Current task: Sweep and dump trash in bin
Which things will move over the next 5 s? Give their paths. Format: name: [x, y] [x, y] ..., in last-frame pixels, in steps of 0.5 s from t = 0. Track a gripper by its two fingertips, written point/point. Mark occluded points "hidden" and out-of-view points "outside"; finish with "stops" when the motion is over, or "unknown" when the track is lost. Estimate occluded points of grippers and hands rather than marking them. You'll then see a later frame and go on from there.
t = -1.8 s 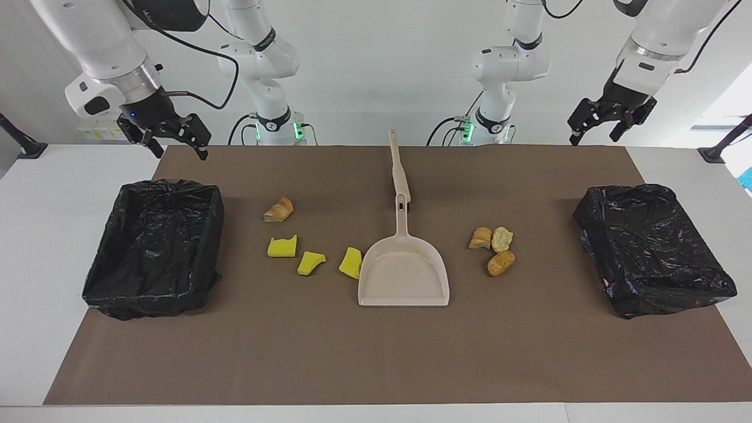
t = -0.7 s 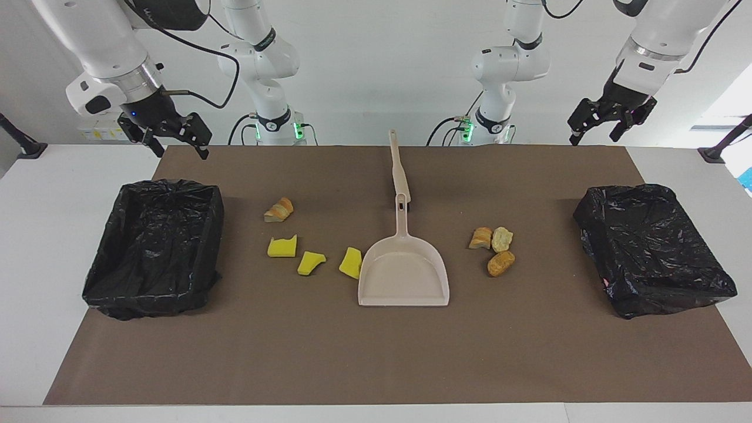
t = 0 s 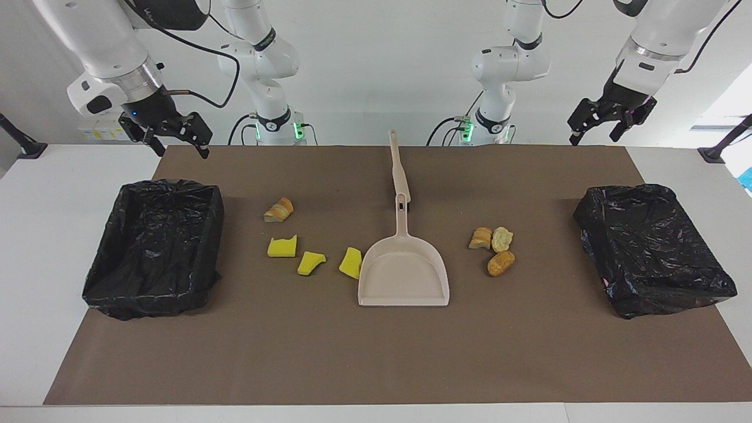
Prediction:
robot's left gripper: [576, 142]/[613, 138] [576, 142]/[613, 138] [576, 142]/[613, 138] [576, 142]/[613, 138] [576, 142]/[613, 138] [576, 142]/[613, 138] [575, 142]/[612, 138] [570, 142]/[608, 139] [549, 164]/[587, 162] [525, 162]/[562, 162] [508, 158]/[544, 159]

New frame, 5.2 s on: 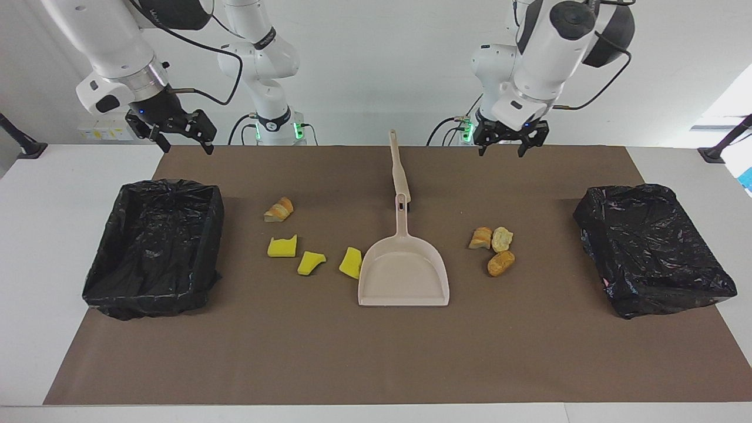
beige hand brush: [399, 174] [399, 174] [399, 174] [399, 174] [399, 174] [400, 174] [406, 176] [464, 191] [529, 211] [539, 218] [544, 229]
robot's left gripper: [484, 154]/[520, 154] [427, 144]/[460, 145] [382, 147]/[410, 147] [383, 153]/[409, 152] [383, 157]/[409, 156] [388, 159]/[406, 159] [412, 157]/[420, 157] [457, 164]/[465, 163] [522, 192]/[530, 191] [530, 205]/[538, 204] [529, 205]/[537, 204]
robot's right gripper: [169, 150]/[209, 152] [170, 149]/[209, 151] [171, 148]/[210, 150] [171, 148]/[211, 150] [171, 147]/[211, 149] [172, 147]/[211, 149] [172, 148]/[212, 149] [196, 160]/[236, 161] [258, 197]/[296, 199] [339, 233]/[373, 238] [394, 225]/[426, 229]

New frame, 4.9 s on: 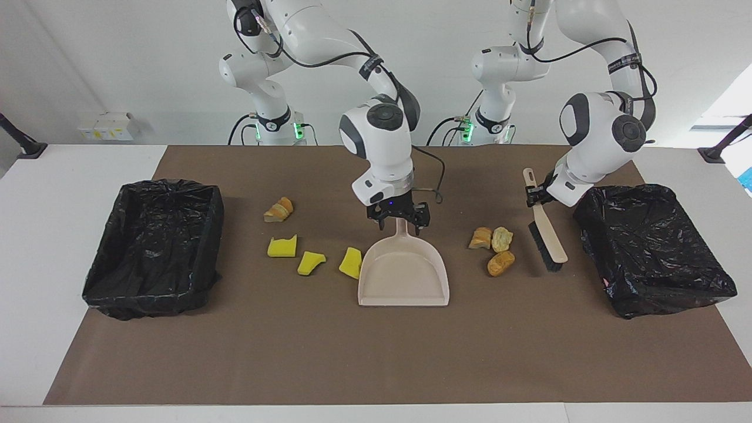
beige dustpan: [403, 267] [403, 267] [403, 267] [389, 276] [387, 275] [383, 259] [377, 247] [381, 246] [389, 247] stops
beige hand brush: [544, 229] [542, 228] [542, 228] [542, 228] [542, 228] [539, 227] [521, 227] [498, 227] [459, 218] [440, 214] [490, 246]
ridged croissant piece: [481, 239] [481, 239] [481, 239] [481, 239] [481, 239] [481, 239] [473, 240] [460, 242] [433, 246] [402, 256] [389, 265]
pale bread chunk: [502, 239] [502, 239] [502, 239] [502, 239] [502, 239] [502, 239] [494, 239] [480, 240] [448, 237] [413, 233] [405, 233]
oval brown bread roll: [501, 263] [501, 263] [501, 263] [501, 263] [501, 263] [501, 263] [496, 264] [485, 265] [461, 272] stops
robot's left gripper: [529, 205]/[537, 204] [528, 204]/[536, 204] [528, 204]/[536, 204] [527, 204]/[535, 204] [528, 204]/[536, 204] [525, 202]/[533, 201] [506, 206]/[514, 205] [474, 203]/[482, 203] [430, 194]/[438, 194] [437, 192]/[446, 192] [497, 221]/[506, 222]
robot's right gripper: [389, 227]/[421, 232] [391, 225]/[421, 228] [396, 220]/[409, 221] [379, 230]/[390, 231] [350, 221]/[360, 216] [327, 226]/[334, 218] [326, 234]/[329, 224] [336, 241]/[337, 232] stops

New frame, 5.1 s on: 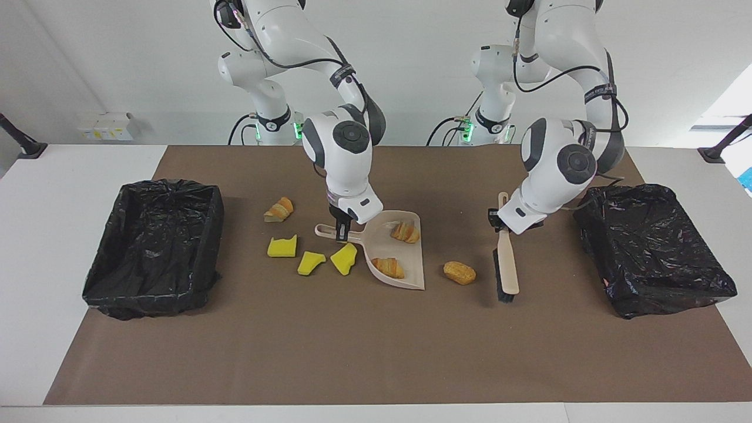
beige dustpan: [390, 247] [390, 247] [389, 247] [390, 245] [366, 243] [294, 242] [205, 231] [141, 215] [122, 209] [120, 200] [150, 197]
beige hand brush: [506, 256] [467, 257] [431, 235] [451, 215] [478, 204] [462, 198] [415, 186] [400, 183] stops
ridged croissant piece: [388, 267] [388, 267] [387, 267] [387, 265] [361, 265] [287, 266] [193, 255] [132, 239] [137, 240] [159, 243] [172, 246]
pale bread chunk: [405, 233] [405, 233] [404, 231] [406, 229] [383, 226] [316, 224] [229, 213] [171, 202] [175, 207] [199, 210] [199, 210]
oval brown bread roll: [459, 273] [443, 268] [407, 253] [408, 250] [385, 248] [313, 248] [222, 238] [163, 225] [165, 230] [177, 237] [177, 237]
robot's left gripper: [497, 230]/[506, 231] [465, 230]/[473, 232] [428, 209]/[437, 211] [440, 185]/[449, 187] [491, 178]/[500, 180] [462, 170]/[470, 172] [402, 162]/[410, 163] [391, 163]/[399, 163] [386, 166]/[408, 165] [416, 192]/[444, 187] [456, 207]/[484, 201]
robot's right gripper: [341, 242]/[343, 233] [341, 242]/[343, 233] [340, 243]/[341, 234] [344, 241]/[346, 232] [319, 239]/[321, 229] [233, 240]/[237, 230] [128, 222]/[134, 212] [62, 193]/[69, 182] [51, 187]/[57, 177] [36, 176]/[42, 166] [82, 173]/[88, 163]

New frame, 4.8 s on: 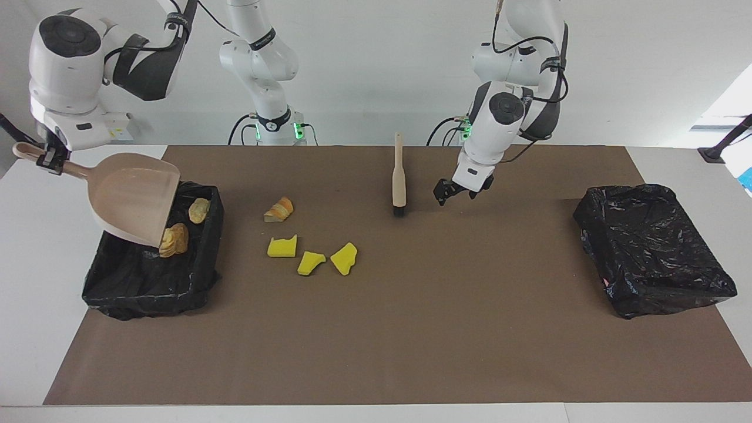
beige dustpan: [128, 194] [191, 204] [255, 215] [311, 239] [363, 267] [398, 290] [408, 302] stops
ridged croissant piece: [169, 243] [177, 251] [182, 256] stops
robot's left gripper: [441, 204]/[469, 198] [494, 202]/[524, 199] [535, 179]/[569, 177] [556, 149]/[596, 149] [555, 140]/[596, 141] [565, 140]/[605, 140] [563, 142]/[604, 142] [567, 173]/[610, 175] [510, 235]/[548, 236] [419, 248]/[456, 254] [393, 237]/[426, 245]
robot's right gripper: [55, 171]/[61, 161] [118, 180]/[125, 170] [203, 180]/[212, 172] [271, 188]/[282, 183] [344, 214]/[355, 212] [394, 246]/[405, 246] [390, 244]/[420, 244] [366, 207]/[402, 208] [373, 179]/[405, 179] [373, 158]/[402, 159] [385, 160]/[412, 160]

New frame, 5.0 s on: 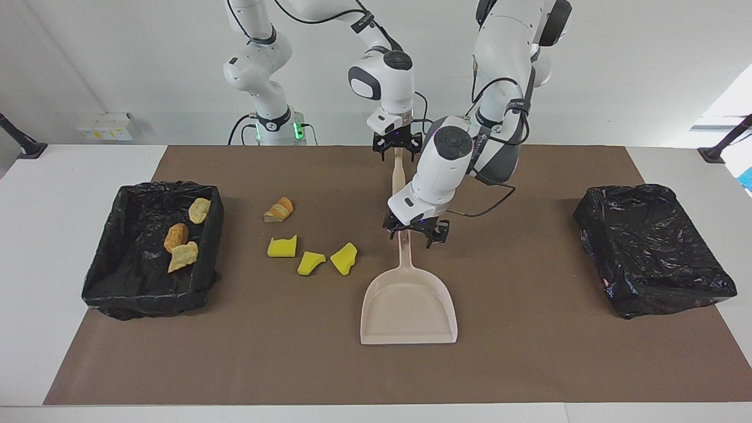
beige dustpan: [408, 302] [408, 302] [395, 305] [441, 298] [459, 276] [434, 257] [413, 254] [405, 251] [400, 243] stops
beige hand brush: [398, 182] [398, 182] [396, 181] [370, 180] [332, 193] [291, 198] [269, 194] [275, 209] [298, 229] [335, 229] [365, 219]
striped croissant piece: [278, 210] [278, 210] [278, 210] [278, 210] [278, 210] [278, 210] [279, 210] [289, 221] [310, 235] [347, 236] [378, 233]
yellow sponge block: [282, 247] [282, 247] [282, 247] [282, 247] [282, 247] [282, 247] [282, 247] [286, 249] [307, 262] [356, 259] [391, 250]
yellow sponge wedge: [310, 262] [310, 262] [310, 262] [310, 262] [310, 262] [310, 262] [310, 262] [310, 262] [323, 274] [340, 285] [345, 287]
yellow sponge chunk: [343, 258] [343, 258] [343, 258] [343, 258] [343, 258] [343, 258] [343, 258] [343, 258] [343, 258] [380, 249] [410, 239]
robot's left gripper: [393, 237]/[426, 245] [390, 235]/[417, 242] [406, 243]/[418, 246] [469, 240]/[481, 246] [510, 230]/[519, 239] [487, 222]/[493, 231] [466, 226]/[471, 235] [460, 225]/[465, 234] [452, 220]/[456, 229] stops
robot's right gripper: [385, 160]/[412, 160] [390, 162]/[407, 162] [393, 160]/[401, 160] [375, 155]/[382, 156] [338, 166]/[346, 168] [295, 174]/[303, 176] [279, 163]/[286, 166] [283, 183]/[290, 185] [306, 204]/[314, 207] [338, 202]/[346, 203] [360, 193]/[368, 191]

